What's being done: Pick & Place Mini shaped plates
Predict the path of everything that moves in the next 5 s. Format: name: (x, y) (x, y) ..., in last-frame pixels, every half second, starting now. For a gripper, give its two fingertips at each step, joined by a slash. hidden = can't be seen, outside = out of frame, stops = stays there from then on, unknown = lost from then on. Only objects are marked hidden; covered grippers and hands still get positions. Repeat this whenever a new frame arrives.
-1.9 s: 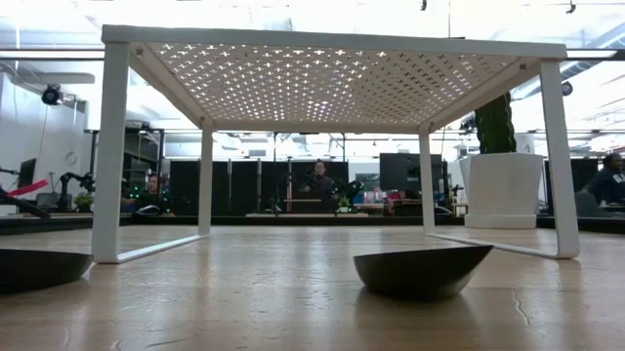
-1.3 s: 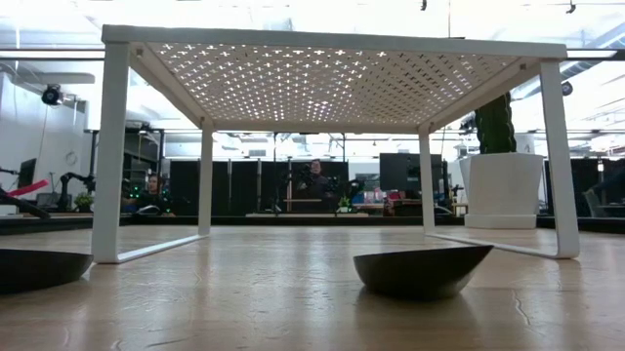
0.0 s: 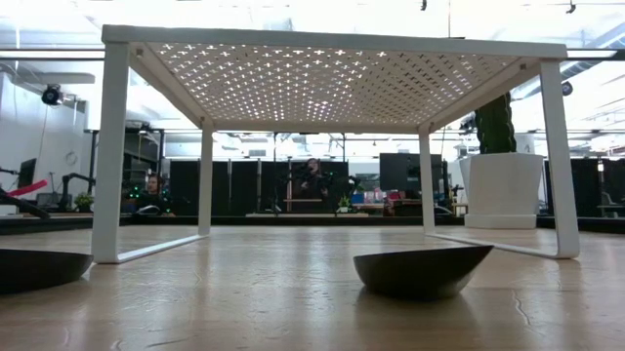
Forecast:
robot's right gripper: outside outside outside outside (431, 26)/(431, 26) (422, 27)/(422, 27) (422, 33)/(421, 32) (420, 28)/(417, 25) outside outside outside

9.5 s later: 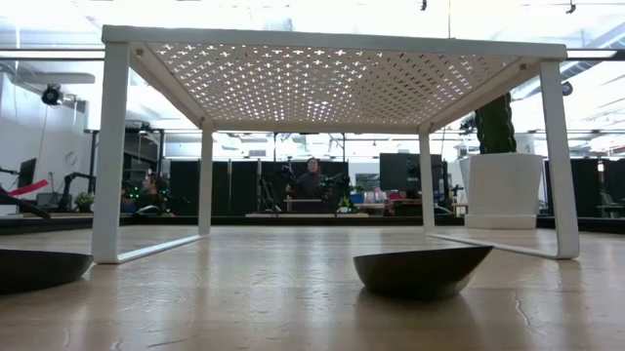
black curved mini plate: hidden hidden hidden hidden hidden hidden hidden hidden (312, 7) (266, 27) (253, 38)
robot's left gripper: outside outside outside outside outside outside outside outside outside (250, 14)/(248, 17) (241, 17)/(239, 22)

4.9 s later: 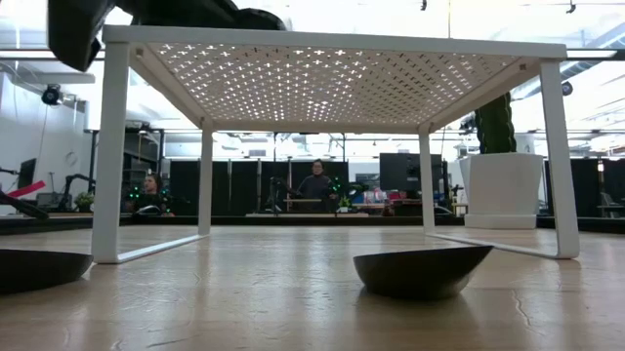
black curved mini plate: (256, 39) (241, 35) (226, 30) (219, 33) (217, 38) (218, 41) (231, 47) (234, 50) stops
robot's left gripper: (244, 23)/(242, 28) outside outside/(189, 6) outside/(185, 18) outside/(177, 12) outside/(176, 10) (207, 2)/(199, 22) outside outside outside outside
robot's right gripper: outside outside outside outside outside outside outside outside outside outside outside/(574, 82)

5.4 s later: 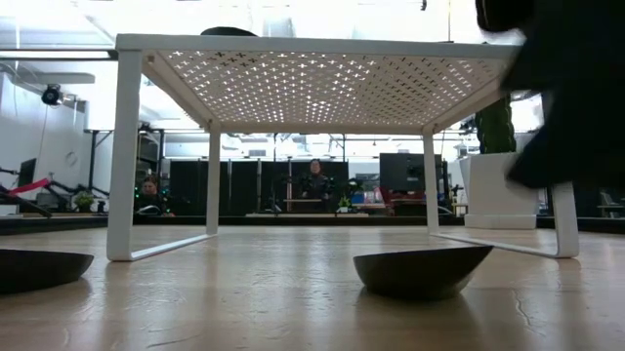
black teardrop mini plate: (421, 272) (427, 269) (436, 267) (453, 273) (477, 241) (452, 96) (420, 1) (400, 1) (381, 1) (372, 2) (366, 3)
robot's right gripper: (502, 83)/(510, 159) (430, 201)/(458, 234) (450, 244)/(483, 278) (449, 241)/(472, 266) (466, 257)/(466, 257) outside outside outside outside outside outside

